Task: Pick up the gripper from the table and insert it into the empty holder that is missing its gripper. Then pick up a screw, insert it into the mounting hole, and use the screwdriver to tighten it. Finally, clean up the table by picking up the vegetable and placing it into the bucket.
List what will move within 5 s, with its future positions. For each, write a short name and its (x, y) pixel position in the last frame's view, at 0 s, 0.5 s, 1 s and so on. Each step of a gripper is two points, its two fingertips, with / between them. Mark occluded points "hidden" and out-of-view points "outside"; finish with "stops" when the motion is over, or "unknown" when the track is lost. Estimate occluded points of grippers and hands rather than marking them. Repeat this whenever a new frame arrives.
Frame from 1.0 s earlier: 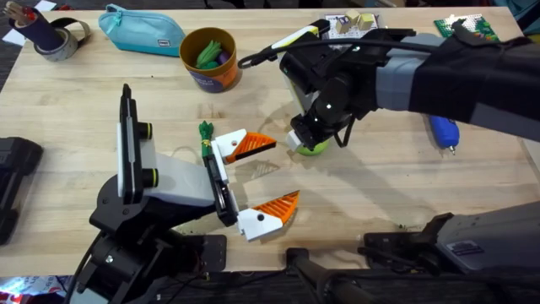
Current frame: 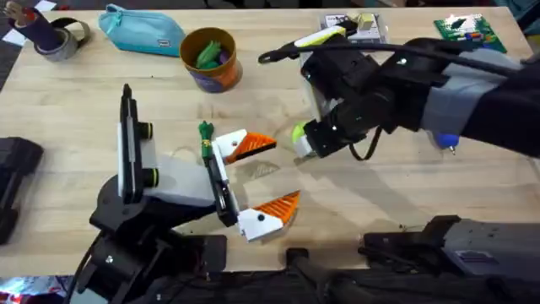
robot's right gripper: (307, 149)/(322, 141) (303, 151)/(318, 143) (311, 149)/(311, 149) (319, 145)/(319, 145) (306, 88)/(306, 88) (265, 102)/(265, 102) (245, 130)/(245, 130) (240, 132)/(240, 132) (237, 137)/(237, 137) (237, 139)/(237, 139) (233, 138)/(233, 138)

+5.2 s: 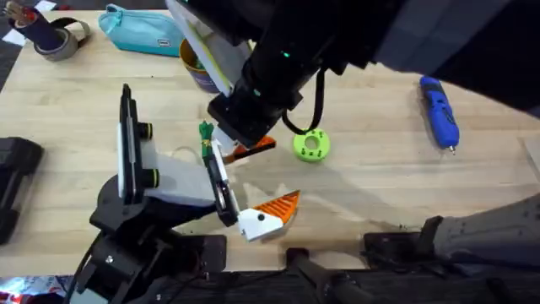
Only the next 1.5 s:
robot's right gripper: (233, 138)/(233, 138) (218, 148)/(256, 116) (224, 128)/(265, 95) (236, 139)/(276, 105)

